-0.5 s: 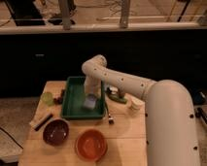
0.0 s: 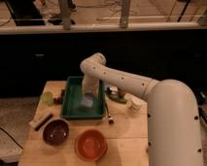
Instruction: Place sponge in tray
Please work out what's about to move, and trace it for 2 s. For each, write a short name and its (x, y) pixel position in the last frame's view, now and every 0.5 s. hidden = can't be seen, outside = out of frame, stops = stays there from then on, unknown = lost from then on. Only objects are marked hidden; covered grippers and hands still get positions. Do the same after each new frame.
blue-gray sponge: (88, 100) (89, 105) (91, 107) stops

